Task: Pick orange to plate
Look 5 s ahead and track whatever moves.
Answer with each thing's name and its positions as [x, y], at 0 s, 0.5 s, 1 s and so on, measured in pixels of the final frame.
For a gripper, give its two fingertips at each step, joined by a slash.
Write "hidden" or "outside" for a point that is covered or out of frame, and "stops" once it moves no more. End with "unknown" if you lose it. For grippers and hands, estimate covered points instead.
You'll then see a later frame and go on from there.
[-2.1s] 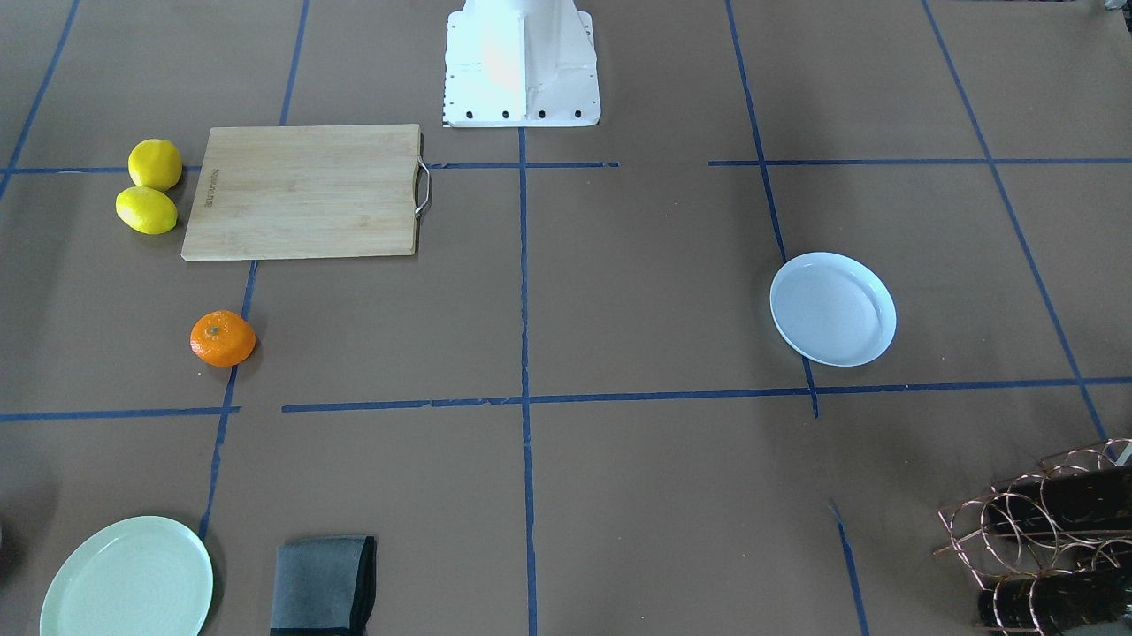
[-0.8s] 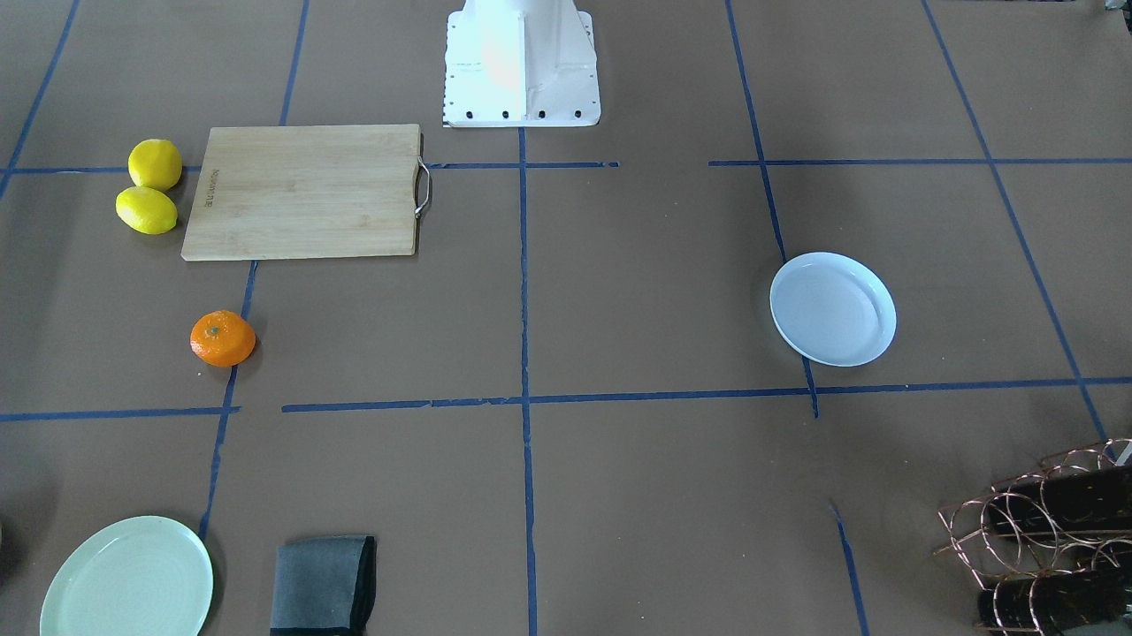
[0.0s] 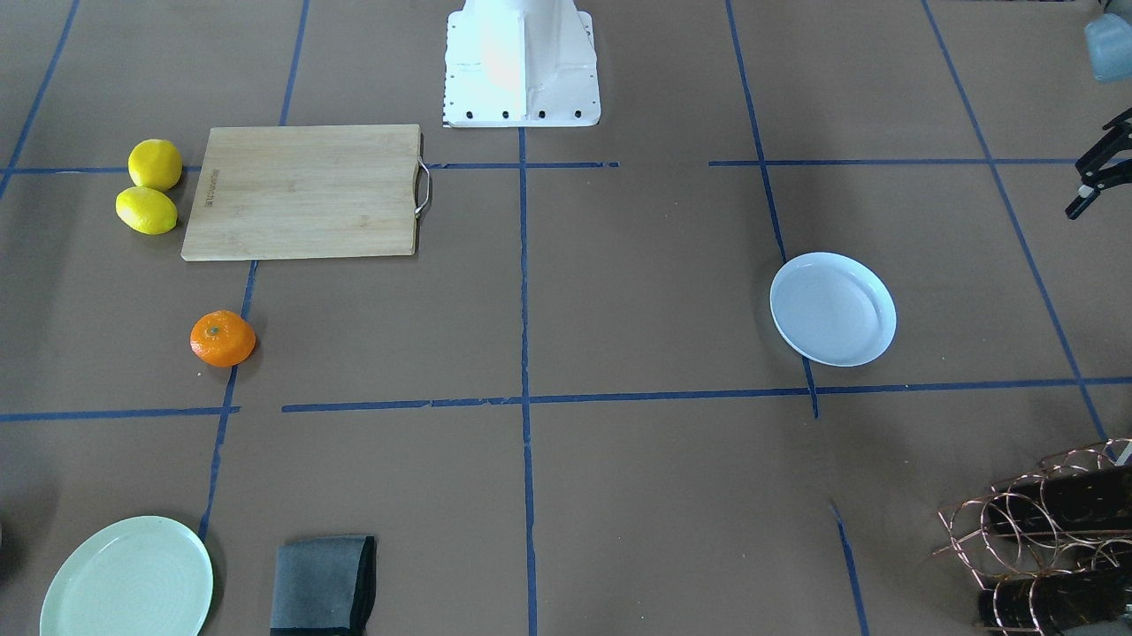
pale blue plate: [833, 309] [833, 309] [833, 309] [826, 308] [812, 306] [735, 320] [640, 336] [525, 317] stops
robot's left gripper: outside/[1066, 225] [1007, 279]/[950, 265] [909, 296]/[885, 296] [882, 313]/[867, 313] [865, 308]/[864, 308] [791, 320]/[790, 320] [632, 320]/[631, 320] [580, 306]/[578, 307] [596, 295]/[566, 296] [737, 276]/[670, 264] [1029, 283]/[952, 259]

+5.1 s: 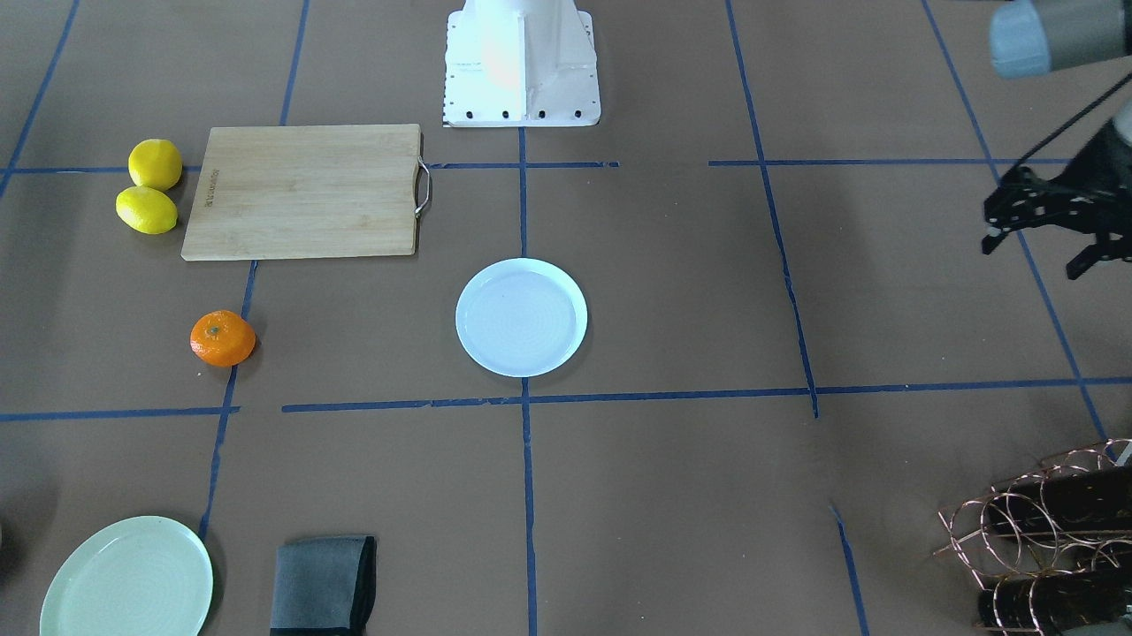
orange: [223, 337] [223, 337] [223, 337] [223, 337] [223, 337] [225, 338] [234, 340] [242, 342] [291, 344] [397, 347] [455, 340]
robot's left gripper: [1059, 279]/[983, 255] outside outside outside stops
robot's right gripper: outside outside [17, 301]/outside [201, 331]/[122, 345] [237, 335]/[162, 347] [244, 337]/[172, 348] [251, 337]/[180, 347] [256, 337]/[190, 347] [324, 343]/[269, 352] [479, 346]/[426, 349] [530, 330]/[480, 330]

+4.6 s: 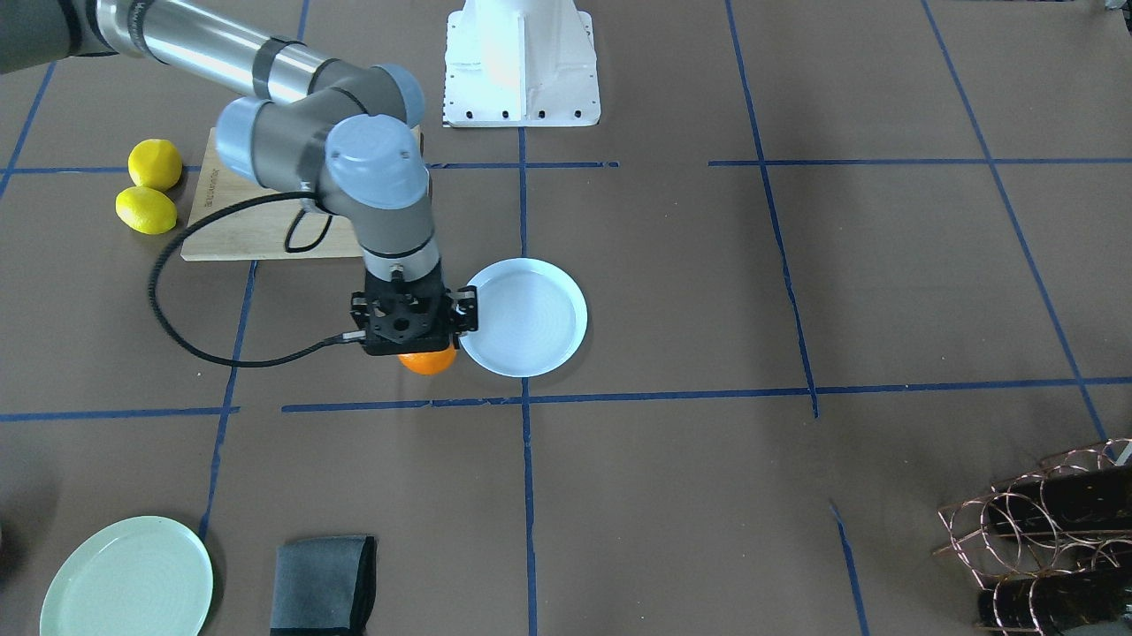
orange: [426, 348] [466, 337] [506, 326] [527, 320] stops
robot's right gripper: [506, 343]/[454, 345] [533, 328]/[484, 328] [548, 321]/[497, 320] [546, 325]/[481, 324] [390, 348]/[310, 359] [97, 369]/outside outside outside outside stops

